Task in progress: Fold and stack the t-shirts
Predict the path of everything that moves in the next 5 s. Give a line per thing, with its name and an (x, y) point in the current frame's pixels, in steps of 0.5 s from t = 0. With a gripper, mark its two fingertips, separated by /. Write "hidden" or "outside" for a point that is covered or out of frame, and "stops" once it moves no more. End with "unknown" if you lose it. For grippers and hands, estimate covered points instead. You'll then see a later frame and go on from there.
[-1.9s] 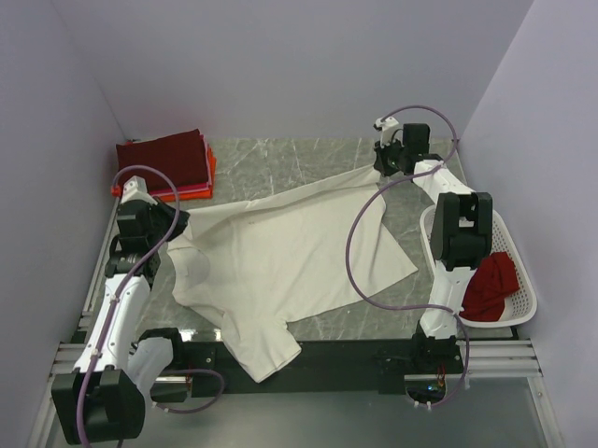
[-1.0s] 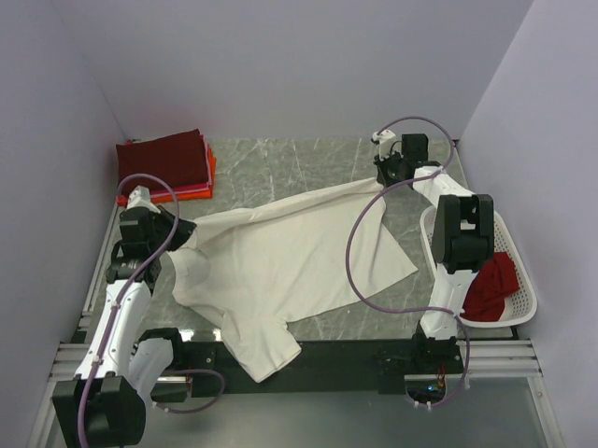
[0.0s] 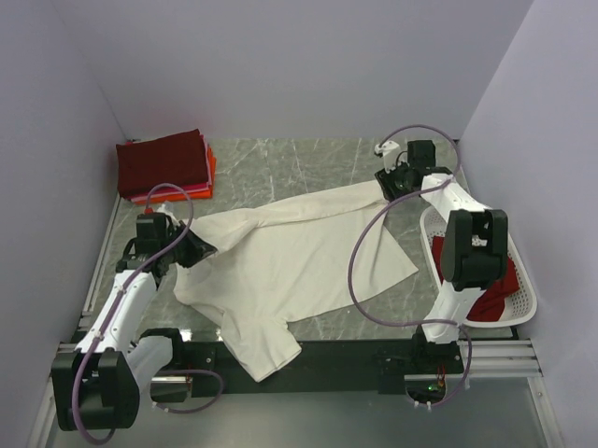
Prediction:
robot's left gripper: (215, 249)/(215, 249) (228, 278)/(239, 270) (224, 240)/(234, 235) (227, 233)/(236, 230) (236, 227)/(236, 227) (273, 265)/(285, 264) (187, 224)/(199, 214) (182, 241)/(191, 230) (177, 228)/(184, 219) (180, 228)/(185, 222) (185, 224)/(185, 224)
robot's right gripper: (385, 197)/(396, 189) (380, 194)/(391, 186) (376, 199)/(386, 192) (375, 205)/(385, 197) (375, 205)/(385, 197) (381, 203)/(392, 197) (378, 175)/(388, 173) (379, 181)/(386, 180) (377, 186)/(384, 186) (376, 186)/(382, 186) (377, 179)/(377, 179)

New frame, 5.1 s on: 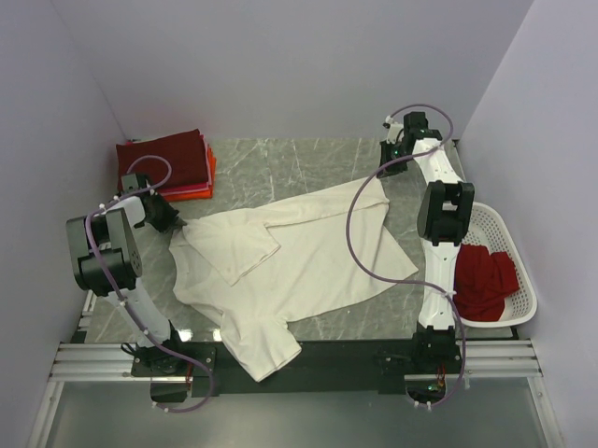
white t-shirt: (284, 262) (285, 256) (286, 248) (285, 244) stops
robot's left gripper: (184, 223)/(184, 223) (180, 219)/(180, 219) (179, 216)/(179, 216) (158, 209)/(170, 196) (194, 204)/(212, 197) (192, 216)/(211, 211) (191, 215)/(210, 210) (216, 215)/(234, 215) (282, 310)/(290, 315) (261, 361)/(267, 366) (262, 358)/(269, 364)
robot's right gripper: (377, 177)/(377, 177) (376, 166)/(376, 166) (378, 155)/(378, 155) (372, 153)/(385, 152) (397, 221)/(405, 212) (401, 233)/(408, 227) (407, 232)/(407, 232) (404, 235)/(417, 224) (363, 247)/(369, 229) (366, 239)/(372, 224) (370, 239)/(377, 224)

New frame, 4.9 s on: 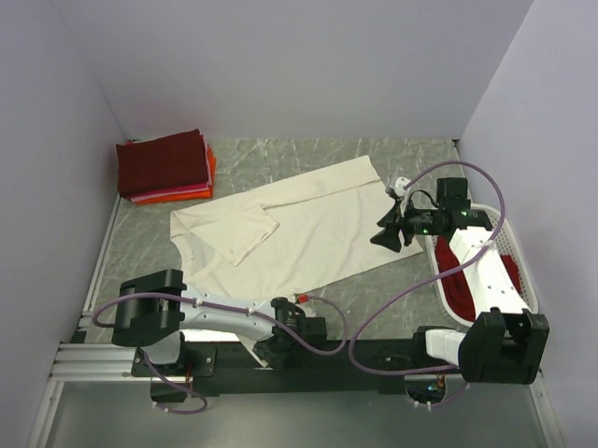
white t-shirt: (289, 244) (288, 242) (288, 240) (288, 239) (287, 238) (287, 238) (286, 237) (284, 235) (283, 230) (285, 223) (284, 221)
robot's left gripper: (263, 358)/(270, 364) (262, 360)/(263, 360) (270, 326)/(270, 326) (265, 312)/(265, 312) (262, 311)/(262, 311) (263, 311)/(263, 311) (261, 304)/(261, 304) (254, 282)/(254, 282) (245, 255)/(245, 255) (230, 221)/(230, 221) (228, 206)/(228, 206)
robot's right gripper: (370, 239)/(377, 225) (371, 242)/(377, 227) (394, 256)/(397, 239) (406, 256)/(403, 243) (417, 256)/(414, 245) (421, 252)/(420, 249) (413, 244)/(413, 244) (406, 230)/(406, 230) (402, 216)/(402, 216) (399, 206)/(399, 206) (395, 198)/(395, 198)

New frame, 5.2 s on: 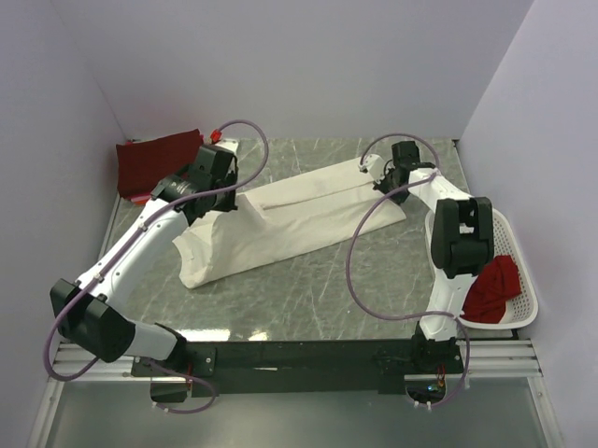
robot's left gripper: (230, 201)/(230, 201) (231, 189)/(231, 189) (231, 185)/(231, 185) (225, 183)/(225, 183) (222, 196)/(222, 196) (218, 202)/(218, 202) (215, 216)/(215, 216) (215, 240)/(215, 240) (229, 272)/(229, 272) (225, 279)/(238, 272) (235, 248)/(242, 245)
robot's right gripper: (395, 199)/(395, 199) (395, 201)/(395, 201) (395, 201)/(395, 201) (395, 202)/(395, 202) (395, 202)/(395, 202) (394, 201)/(394, 201) (391, 205)/(397, 198) (355, 204)/(361, 193) (293, 212)/(296, 202) (279, 229)/(282, 220) (289, 240)/(292, 230)

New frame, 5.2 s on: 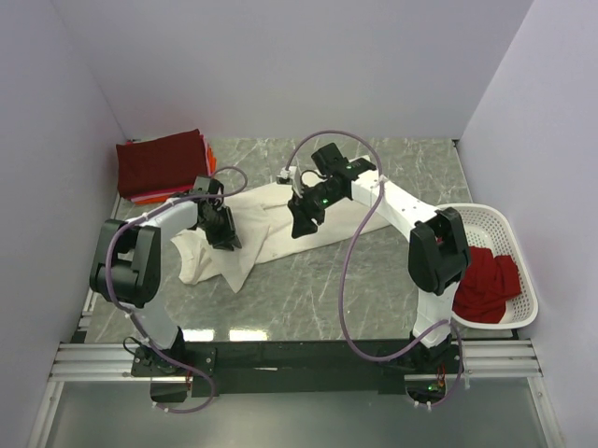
robot's left gripper: (234, 249)/(241, 246) (241, 249)/(243, 248) (245, 243)/(245, 243) (245, 209)/(245, 209) (238, 202)/(238, 202) (246, 192)/(246, 192) (245, 187)/(245, 187) (228, 189)/(247, 193) (194, 222)/(203, 214) (204, 218)/(212, 209) (204, 210)/(209, 205)
robot's right gripper: (292, 236)/(295, 227) (294, 235)/(296, 225) (295, 234)/(297, 224) (297, 232)/(300, 222) (299, 230)/(302, 221) (300, 230)/(303, 220) (301, 229)/(304, 219) stops

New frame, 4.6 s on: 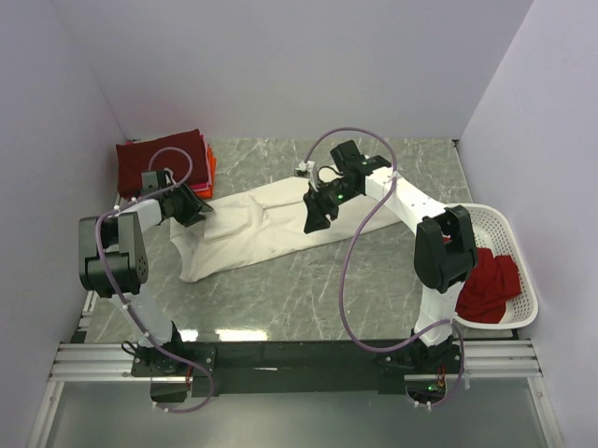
robot's left gripper: (204, 217)/(212, 209) (205, 207)/(208, 204) (210, 206)/(210, 206) (205, 190)/(205, 190) (188, 201)/(199, 194) (171, 205)/(192, 198) (172, 217)/(193, 210) stops
robot's right gripper: (305, 231)/(308, 222) (305, 231)/(308, 221) (307, 229)/(310, 220) (307, 229)/(310, 220) (306, 229)/(309, 220) (252, 201)/(263, 197) (247, 203)/(258, 202) (249, 203)/(254, 203) (249, 201)/(254, 201) (249, 191)/(254, 190) (248, 195)/(255, 194)

